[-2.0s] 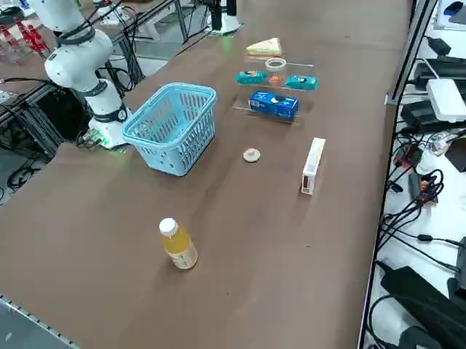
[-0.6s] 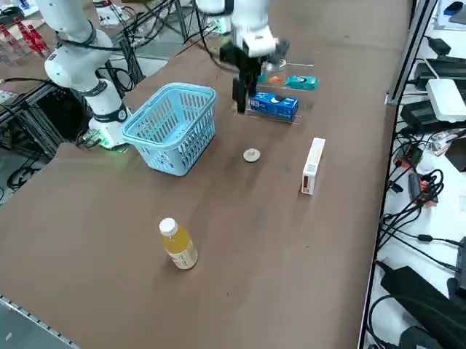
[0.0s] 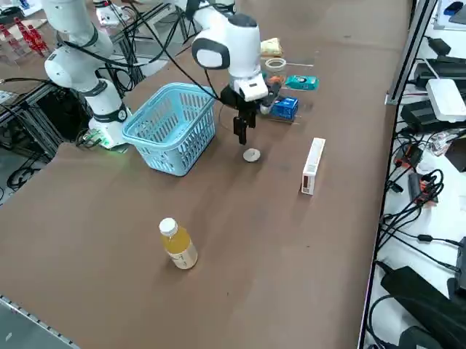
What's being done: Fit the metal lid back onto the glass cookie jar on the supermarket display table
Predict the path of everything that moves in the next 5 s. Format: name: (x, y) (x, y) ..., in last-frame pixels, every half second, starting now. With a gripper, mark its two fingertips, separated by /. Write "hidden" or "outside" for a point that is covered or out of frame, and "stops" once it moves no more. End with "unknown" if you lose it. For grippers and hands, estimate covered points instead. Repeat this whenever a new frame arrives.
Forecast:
small round metal lid: (252, 155) (252, 155) (252, 155) (252, 155) (252, 155) (253, 149) (255, 139) (257, 128) (265, 98) (275, 61) (277, 56)
gripper: (243, 143)/(252, 127) (243, 152)/(253, 136) (247, 156)/(256, 140) (248, 160)/(257, 144) (248, 160)/(257, 144) (250, 158)/(255, 150) (250, 154)/(253, 149) (254, 137)/(257, 133) (266, 88)/(270, 84) (274, 55)/(278, 52) (276, 53)/(281, 51)

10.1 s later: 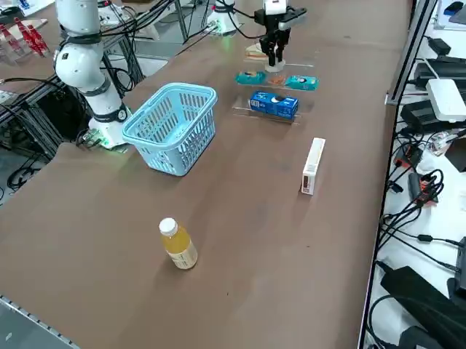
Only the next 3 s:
gripper: (273, 65)/(278, 62) (272, 65)/(280, 61) (276, 56)/(284, 51) (273, 36)/(282, 31) (246, 31)/(259, 25) (205, 18)/(219, 9) (199, 4)/outside

